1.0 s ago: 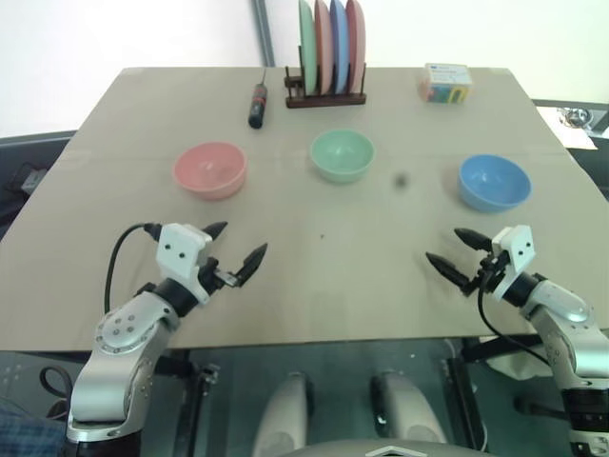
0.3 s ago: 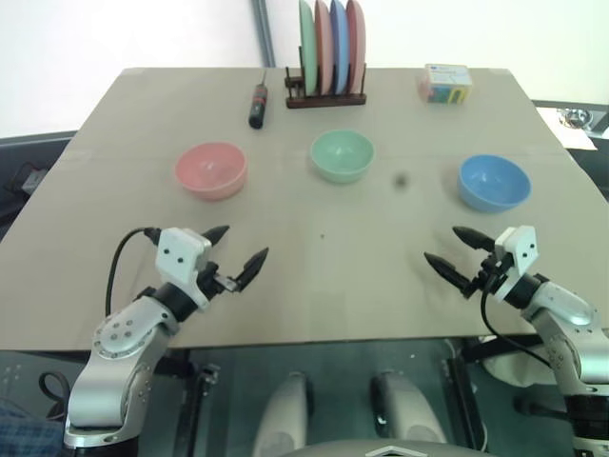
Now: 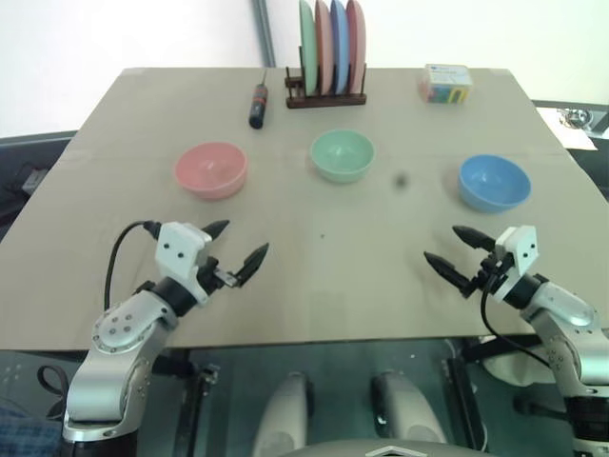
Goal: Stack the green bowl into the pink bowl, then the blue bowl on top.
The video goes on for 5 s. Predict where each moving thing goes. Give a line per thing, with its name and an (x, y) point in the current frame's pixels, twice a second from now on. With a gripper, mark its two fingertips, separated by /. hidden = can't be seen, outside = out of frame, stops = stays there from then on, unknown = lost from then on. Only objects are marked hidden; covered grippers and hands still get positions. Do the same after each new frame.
pink bowl: (211, 170) (211, 170) (211, 170) (211, 170) (212, 168) (300, 204) (324, 218) stops
left gripper: (229, 220)/(269, 242) (225, 193)/(264, 209) (231, 184)/(270, 199) (220, 184)/(257, 204) (234, 184)/(246, 190) (310, 228)/(320, 236) (343, 228)/(346, 261) (287, 199)/(309, 228) (224, 189)/(263, 211) (204, 201)/(250, 220) (192, 207)/(242, 225)
right gripper: (452, 227)/(423, 251) (415, 197)/(387, 237) (414, 189)/(385, 229) (417, 189)/(387, 229) (420, 188)/(389, 228) (424, 187)/(393, 227) (425, 187)/(395, 227) (413, 163)/(389, 206) (387, 142)/(376, 188) (356, 156)/(351, 189) (342, 172)/(339, 186)

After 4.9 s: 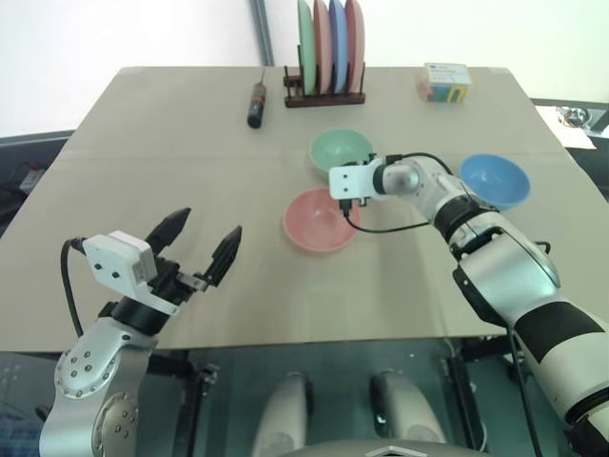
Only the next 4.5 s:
green bowl: (342, 154) (329, 169) (316, 183) (317, 216) (321, 216) stops
blue bowl: (494, 183) (494, 183) (494, 183) (494, 183) (494, 183) (494, 183) (499, 180) (437, 119) (347, 166) (324, 206)
left gripper: (190, 208)/(241, 226) (199, 203)/(248, 223) (208, 199)/(255, 221) (215, 195)/(261, 219) (245, 192)/(285, 222) (272, 189)/(306, 224) (274, 192)/(308, 226) (255, 203)/(288, 234) (221, 222)/(258, 251) (212, 223)/(250, 251)
right gripper: (344, 168)/(341, 182) (335, 190)/(335, 202) (327, 212)/(328, 222) (317, 222)/(328, 242) (403, 177)/(390, 201) (471, 163)/(443, 185) (479, 181)/(463, 195) (419, 141)/(404, 153) (339, 193)/(330, 207) (329, 192)/(325, 227)

